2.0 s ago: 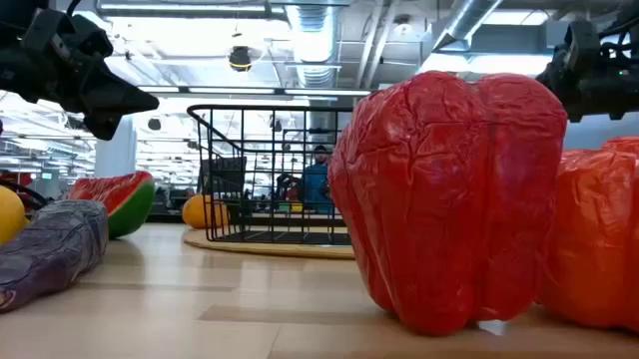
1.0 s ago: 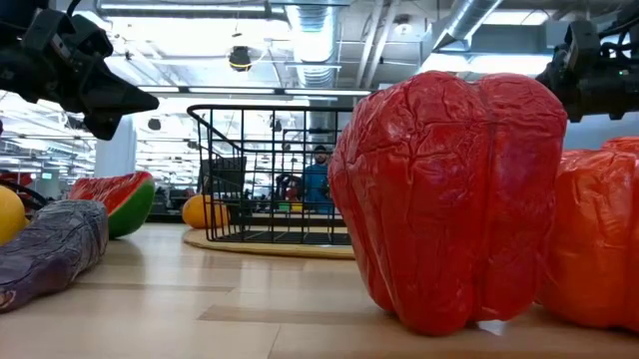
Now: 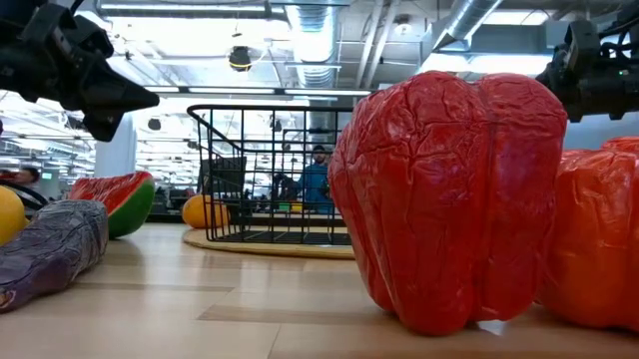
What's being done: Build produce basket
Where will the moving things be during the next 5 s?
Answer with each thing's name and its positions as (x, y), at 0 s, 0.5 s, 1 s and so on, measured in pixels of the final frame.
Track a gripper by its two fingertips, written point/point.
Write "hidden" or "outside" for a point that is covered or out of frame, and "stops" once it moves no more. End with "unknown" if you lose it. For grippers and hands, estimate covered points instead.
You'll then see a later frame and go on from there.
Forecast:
robot's left gripper: (157, 103)/(157, 103) (168, 83)/(168, 83) (168, 85)/(168, 85) (168, 84)/(168, 84) (168, 84)/(168, 84) (168, 85)/(168, 85) (168, 86)/(168, 86) (168, 86)/(168, 86) (168, 83)/(168, 83) (168, 80)/(168, 80) (167, 63)/(167, 63)
robot's right gripper: (488, 119)/(488, 121) (488, 110)/(488, 113) (490, 88)/(489, 91) (508, 28)/(507, 35) (515, 41)/(523, 58) (524, 71)/(538, 84) (532, 106)/(551, 114) (567, 139)/(588, 136) (562, 189)/(589, 186) (562, 219)/(592, 219) (548, 219)/(581, 219)

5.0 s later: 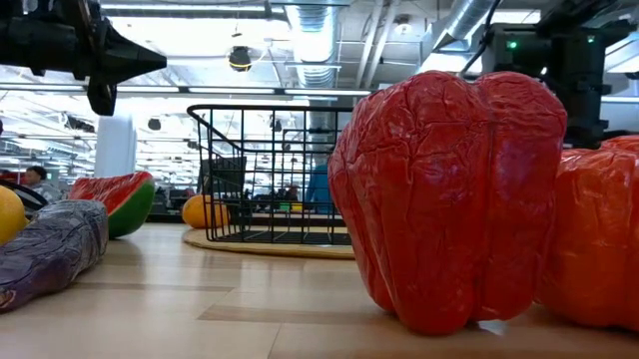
green pear: hidden hidden hidden hidden hidden (357, 94) (350, 141) (342, 188) (338, 220) stops
robot's left gripper: (167, 63)/(167, 63) (167, 66)/(167, 66) (167, 66)/(167, 66) (167, 64)/(167, 64) (167, 64)/(167, 64) (167, 64)/(167, 64) (167, 68)/(167, 68) (166, 70)/(166, 70) (166, 70)/(166, 70) (153, 68)/(152, 65) (136, 80)/(113, 57)
robot's right gripper: (548, 219)/(581, 219) (551, 234)/(584, 232) (562, 249)/(589, 244) (547, 191)/(561, 189) (412, 52)/(421, 60) (342, 111)/(351, 117) (352, 208)/(361, 208) (352, 222)/(360, 221) (350, 223)/(364, 221) (309, 127)/(323, 135) outside/(299, 5)

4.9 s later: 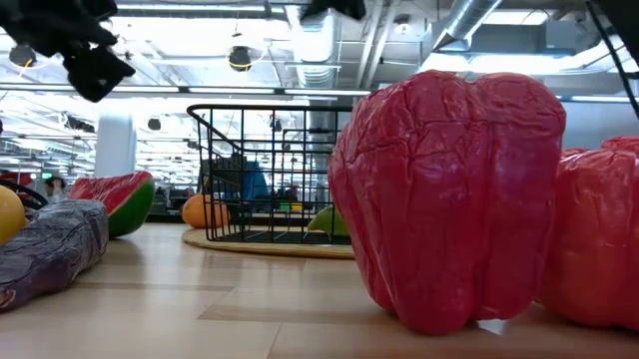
watermelon slice: (112, 204) (112, 204) (112, 204) (45, 214) (21, 214) stops
robot's left gripper: (132, 74)/(114, 48) (127, 127)/(98, 111) (114, 166)/(79, 162) (107, 205)/(72, 206) (111, 169)/(83, 168) (58, 106)/(39, 93) (11, 129)/outside (11, 181)/outside outside outside outside
robot's right gripper: (284, 9)/(298, 33) outside outside outside outside outside outside outside outside outside outside

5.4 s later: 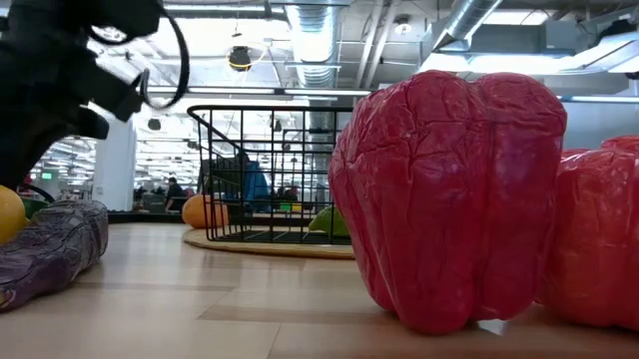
watermelon slice: (18, 217) (18, 217) (18, 217) (18, 217) (18, 217) (18, 217) (51, 180) (106, 118) (162, 56) (240, 2) (308, 66)
robot's left gripper: outside outside (22, 188)/outside (17, 200)/outside (28, 204)/outside (20, 222)/outside (30, 217)/(28, 217) (77, 153)/(76, 153) (173, 39)/(173, 38) outside (311, 50)/(311, 48)

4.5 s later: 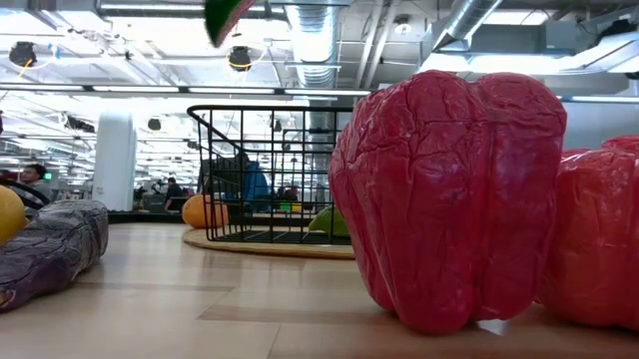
watermelon slice: (240, 2) (308, 66) (309, 104) (310, 143) (312, 182) (313, 189) (319, 169) (317, 165) (311, 169) (302, 185) (303, 185)
robot's left gripper: outside (311, 50)/(311, 48) (301, 156)/(299, 156) (316, 163)/(314, 163) (310, 176)/(308, 176) (313, 183)/(311, 183) (321, 166)/(312, 165) (323, 153)/(314, 151) (316, 161)/(304, 158) (297, 178)/(278, 173) (299, 178)/(281, 176)

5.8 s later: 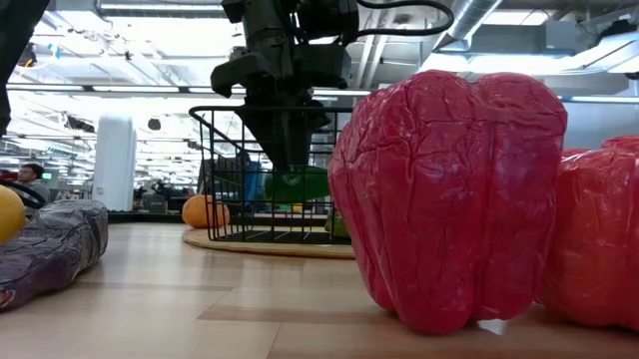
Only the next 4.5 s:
watermelon slice: (305, 184) (308, 184) (311, 183) (306, 182) (300, 182) (300, 182) (303, 182) (303, 172) (300, 145) (289, 162)
robot's left gripper: (302, 177)/(285, 174) (302, 177)/(289, 177) (317, 172)/(307, 171) (315, 172)/(313, 169) (306, 174)/(301, 166) (308, 173)/(300, 167) (310, 172)/(300, 169) (311, 169)/(300, 172) (308, 137)/(300, 119) (301, 159)/(290, 142)

